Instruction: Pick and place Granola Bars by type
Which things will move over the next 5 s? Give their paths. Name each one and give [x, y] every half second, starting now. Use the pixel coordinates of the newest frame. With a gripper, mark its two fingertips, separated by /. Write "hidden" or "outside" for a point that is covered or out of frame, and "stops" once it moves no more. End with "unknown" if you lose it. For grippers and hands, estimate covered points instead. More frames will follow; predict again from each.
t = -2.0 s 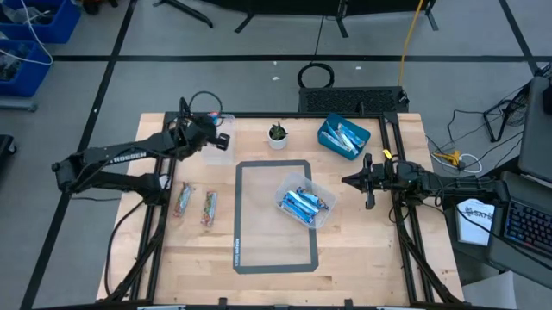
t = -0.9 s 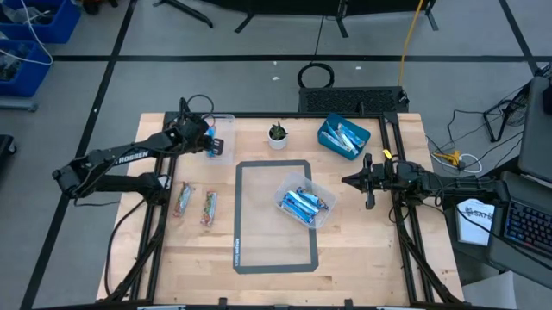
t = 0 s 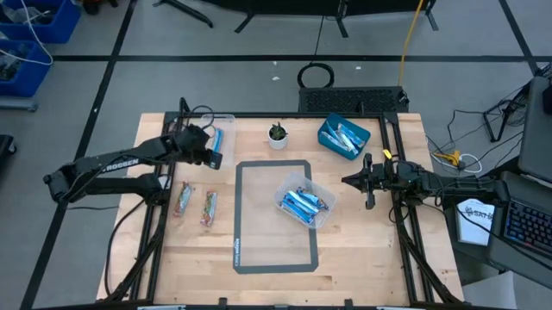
robot's left gripper: [216, 156]/[217, 156] [203, 171]/[203, 171] [196, 183]/[198, 183] [192, 186]/[197, 187] [199, 177]/[204, 178] [190, 181]/[195, 182] [182, 185]/[188, 186] stops

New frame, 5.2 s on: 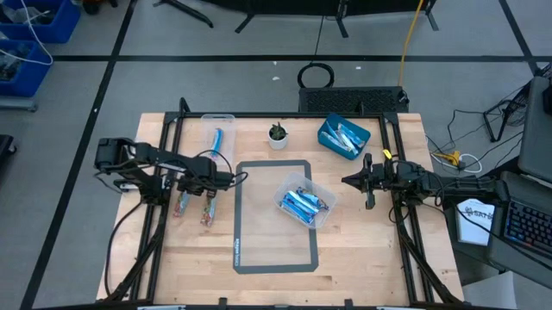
brown and teal granola bar: [183, 200] [183, 200] [185, 195] hidden hidden [216, 136] [221, 141] hidden hidden [225, 144] [225, 144]
robot's left gripper: [182, 189]/[187, 190] [181, 189]/[186, 190] [190, 184]/[190, 184] [218, 158]/[218, 158] [199, 125]/[199, 125] [218, 125]/[218, 125] [229, 137]/[229, 138] [228, 137]/[230, 138] [240, 165]/[240, 165] [218, 201]/[218, 201] [208, 205]/[209, 205]

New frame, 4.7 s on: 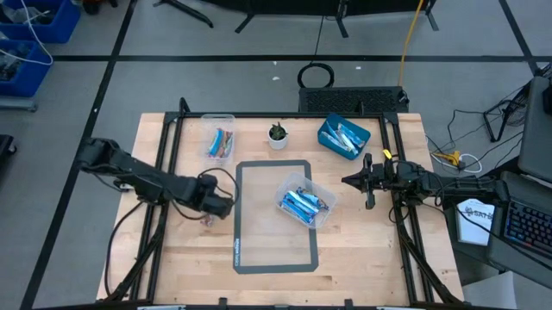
brown and teal granola bar: [209, 208] [208, 209] [206, 209] [205, 209] hidden hidden hidden hidden hidden [247, 166] [259, 202]
robot's left gripper: [213, 201]/[213, 201] [209, 203]/[210, 204] [205, 208]/[213, 209] [203, 204]/[212, 205] [197, 208]/[205, 209] [197, 214]/[205, 215] [200, 215]/[202, 215] [213, 202]/[214, 202] [230, 160]/[230, 160] [253, 167]/[253, 167] [260, 209]/[260, 209]

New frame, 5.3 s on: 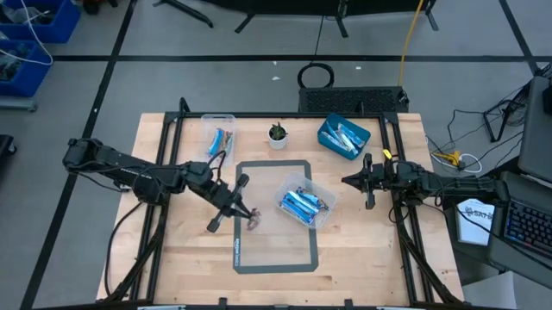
brown and teal granola bar: [254, 219] [250, 148] [227, 133] [217, 132] stops
robot's left gripper: [256, 218]/[256, 218] [253, 149]/[253, 149] [216, 130]/[216, 130] [213, 136]/[213, 136] [215, 133]/[220, 134] [231, 157]/[232, 161] [233, 171]/[234, 177] [228, 174]/[229, 180] [223, 171]/[224, 177] [219, 166]/[221, 172] [219, 166]/[220, 172]

